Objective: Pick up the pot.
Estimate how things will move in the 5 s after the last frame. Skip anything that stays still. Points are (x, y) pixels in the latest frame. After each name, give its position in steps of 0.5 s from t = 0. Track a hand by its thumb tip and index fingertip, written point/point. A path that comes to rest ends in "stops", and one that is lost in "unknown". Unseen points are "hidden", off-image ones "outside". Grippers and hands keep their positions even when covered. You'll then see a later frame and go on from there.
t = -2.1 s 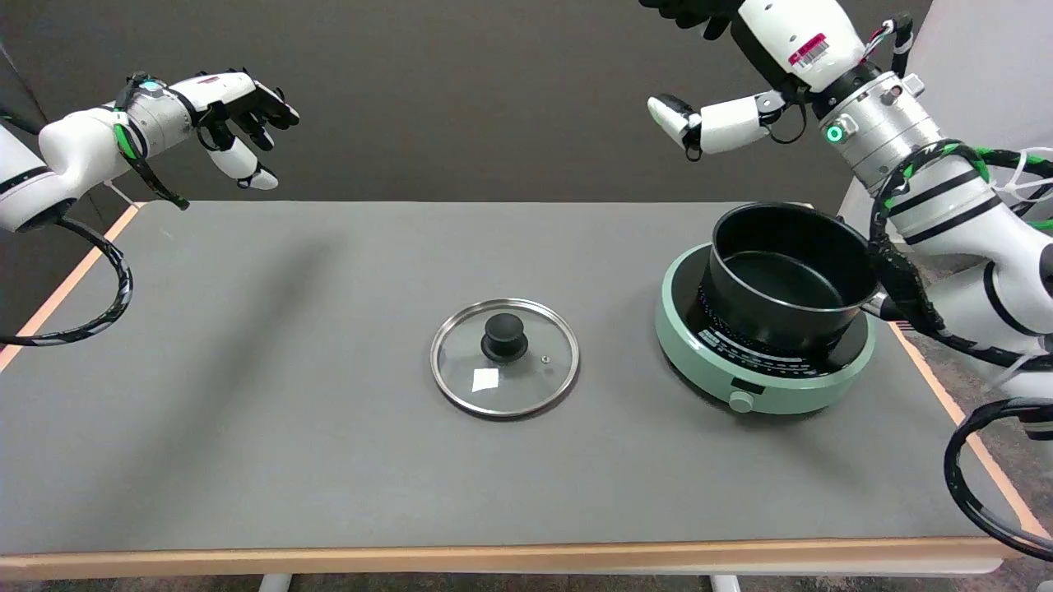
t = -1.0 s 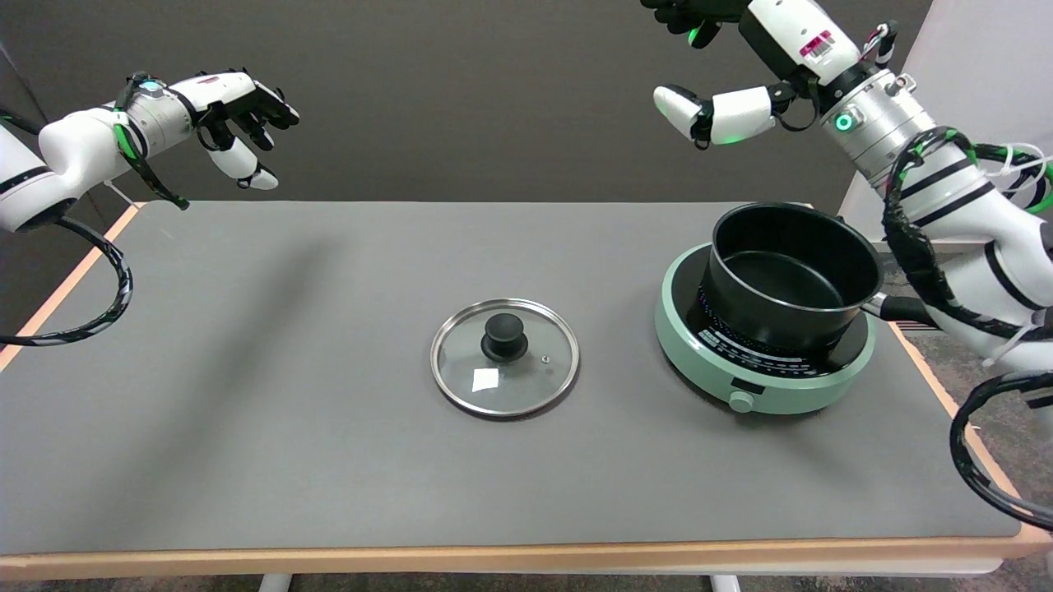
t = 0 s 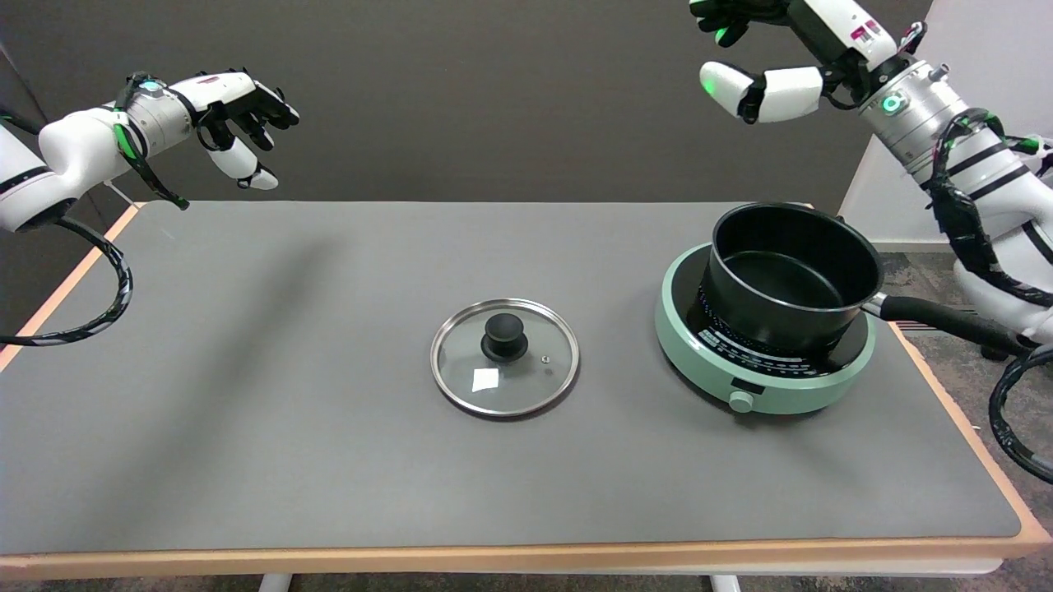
right robot hand: (706, 71)/(694, 8) (729, 61)/(716, 10) (741, 50)/(725, 10) (739, 37)/(724, 4) (739, 25)/(722, 0) (736, 22)/(722, 0) (733, 19)/(721, 0) (731, 17)/(719, 0) (729, 16)/(717, 0) (725, 19)/(710, 0) (722, 21)/(704, 0)

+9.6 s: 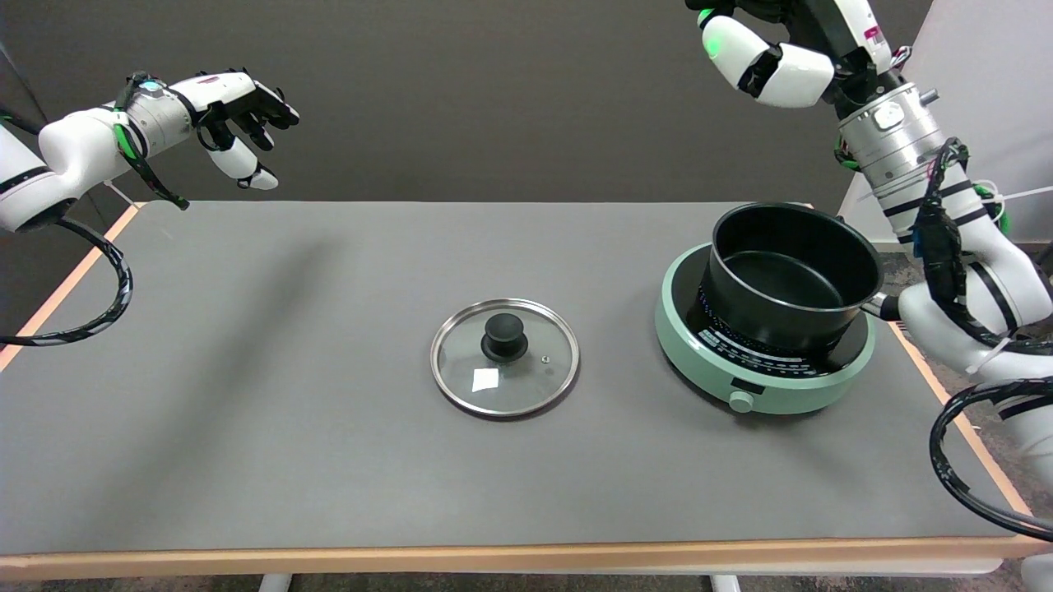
right robot hand: (709, 23)/(689, 3) (709, 23)/(690, 3) (717, 18)/(698, 1) (742, 6)/(727, 0) (759, 1)/(747, 0) (742, 2)/(735, 0) (739, 3)/(733, 0) (750, 3)/(744, 0) (788, 0)/(783, 0) (819, 0)/(818, 0) (850, 0)/(854, 0)

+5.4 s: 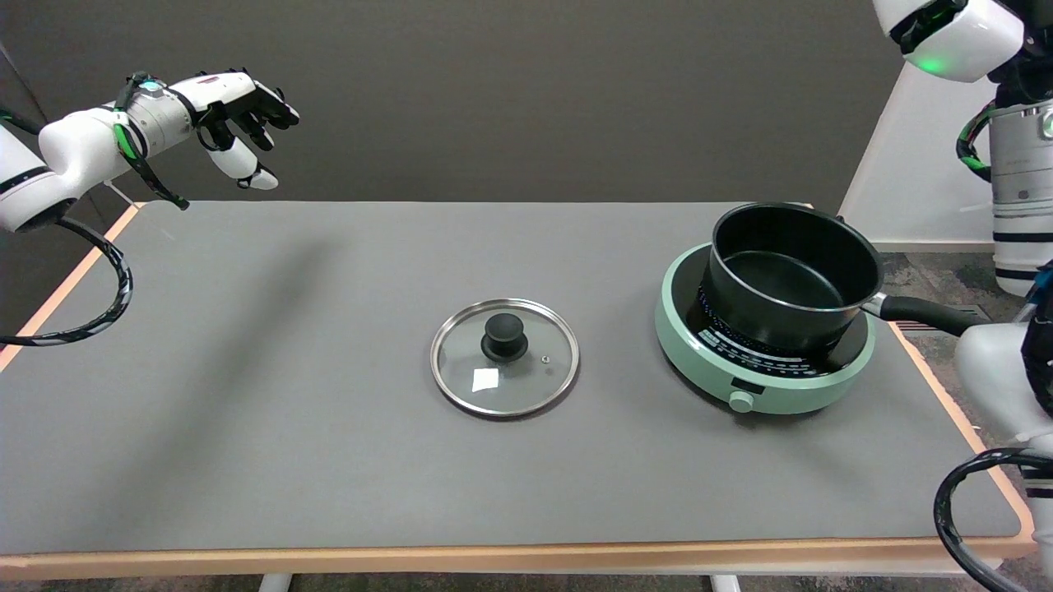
right robot hand: (875, 0)/(882, 0) (879, 0)/(895, 0) (883, 4)/(908, 0) (890, 23)/(923, 0) (897, 36)/(929, 3) (900, 41)/(930, 5) (902, 45)/(930, 7) stops

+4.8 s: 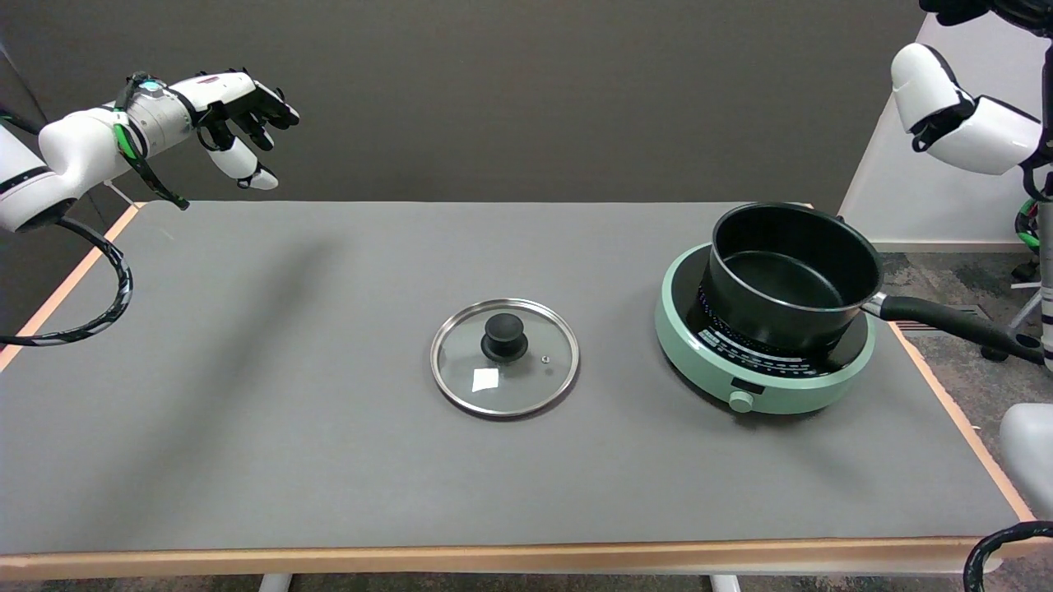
right robot hand: (907, 49)/(931, 10) (910, 49)/(935, 11) (911, 51)/(936, 13) (871, 127)/(1011, 3) (866, 177)/(1044, 4) (869, 217)/(1043, 6) (868, 269)/(1015, 13) (877, 333)/(987, 88) (875, 383)/(958, 168) (867, 391)/(928, 184) (870, 401)/(931, 212)

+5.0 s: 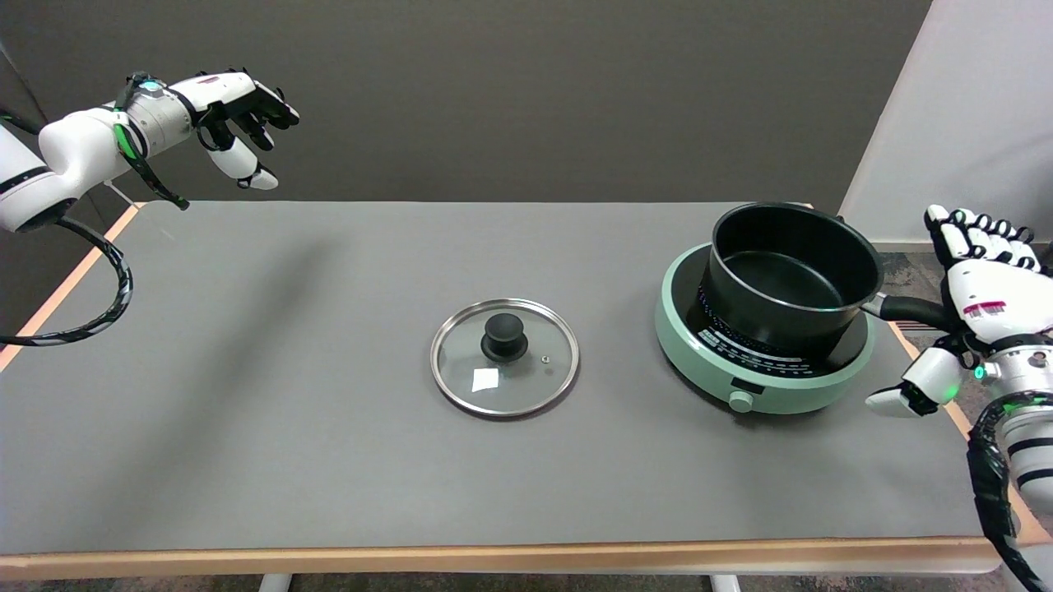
black saucepan with long handle: (810, 283) (810, 283) (810, 283) (810, 283) (810, 283) (810, 283) (810, 283) (811, 282) (812, 281) (800, 285) (788, 293)
right robot hand: (870, 401)/(931, 212) (865, 395)/(925, 211) (859, 389)/(919, 211) (858, 382)/(912, 216) (859, 373)/(905, 226) (860, 365)/(898, 236) (856, 363)/(892, 249) (857, 364)/(888, 267) (866, 364)/(886, 295) (865, 352)/(880, 312) (867, 337)/(879, 306)

